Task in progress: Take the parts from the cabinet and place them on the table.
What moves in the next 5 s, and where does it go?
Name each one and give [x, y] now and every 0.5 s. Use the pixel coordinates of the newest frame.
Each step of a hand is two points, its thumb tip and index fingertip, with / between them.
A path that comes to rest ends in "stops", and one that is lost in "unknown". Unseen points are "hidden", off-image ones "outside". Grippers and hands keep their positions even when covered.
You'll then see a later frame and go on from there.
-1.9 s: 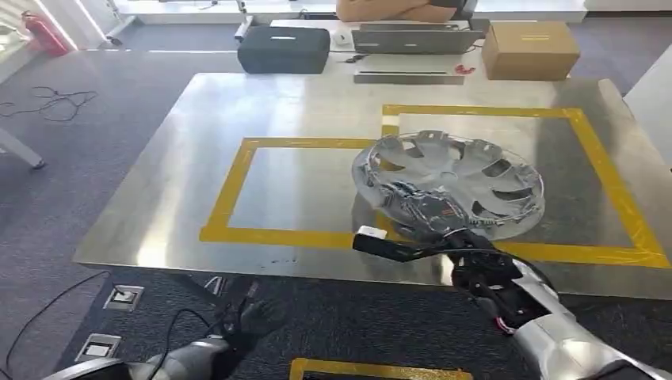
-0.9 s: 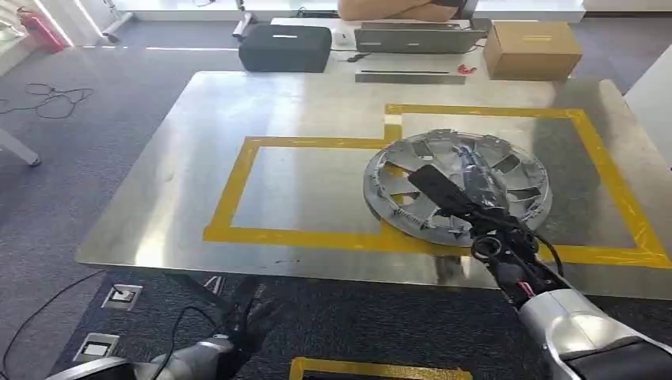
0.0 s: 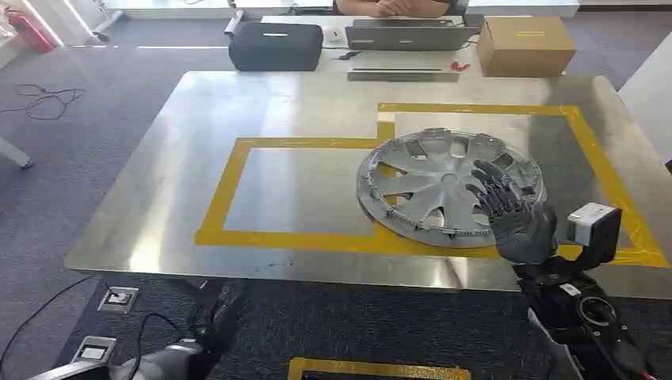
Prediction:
silver wheel cover: [452, 188] [444, 187] [416, 180] [441, 175] [426, 154] [451, 141] [452, 123] [471, 104] [465, 82] [462, 70] [458, 61]
left robot hand: [230, 288]/[245, 295] [224, 288]/[239, 297] [222, 282]/[235, 293] [227, 279]/[239, 291] [229, 281]/[246, 295] [230, 278]/[243, 289] [230, 281]/[245, 291] [228, 287]/[237, 297] [222, 288]/[233, 298] stops
right robot hand: [544, 205]/[476, 162] [564, 229]/[488, 173] [563, 231]/[497, 181] [583, 240]/[503, 182] [583, 237]/[508, 178] [582, 238]/[504, 181] [588, 234]/[511, 181] [575, 234]/[500, 181] [572, 232]/[500, 180] [568, 231]/[499, 180] [563, 231]/[499, 182]

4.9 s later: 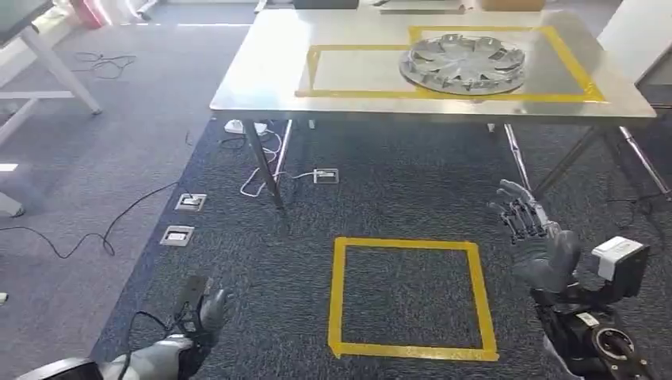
silver wheel cover: [464, 65] [426, 50] [378, 45] [312, 44] [243, 47] [170, 58] [93, 73] [12, 98] [2, 107] hidden hidden
left robot hand: [222, 290]/[230, 299] [216, 291]/[224, 300] [217, 290]/[224, 299] [209, 292]/[216, 300] [218, 292]/[225, 298] [225, 290]/[233, 300] [228, 289]/[238, 302] [223, 289]/[233, 299] stops
right robot hand: [567, 232]/[501, 182] [556, 231]/[497, 185] [560, 233]/[503, 187] [551, 233]/[498, 190] [560, 241]/[508, 196] [573, 248]/[518, 196] [582, 251]/[525, 195] [577, 244]/[522, 191] [580, 241]/[522, 186] [568, 239]/[515, 186] [570, 243]/[515, 191]

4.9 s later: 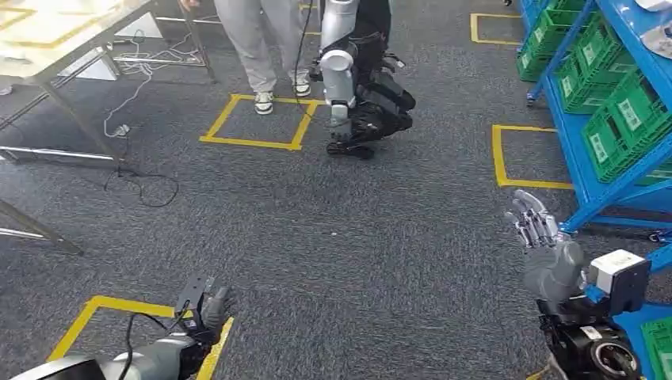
right robot hand: [572, 245]/[516, 192] [562, 237]/[510, 189] [562, 232]/[512, 189] [559, 228]/[510, 186] [562, 233]/[516, 190] [567, 231]/[524, 187] [578, 234]/[546, 186] [578, 230]/[545, 182] [583, 230]/[552, 182] [586, 227]/[554, 180] [589, 228]/[558, 180]

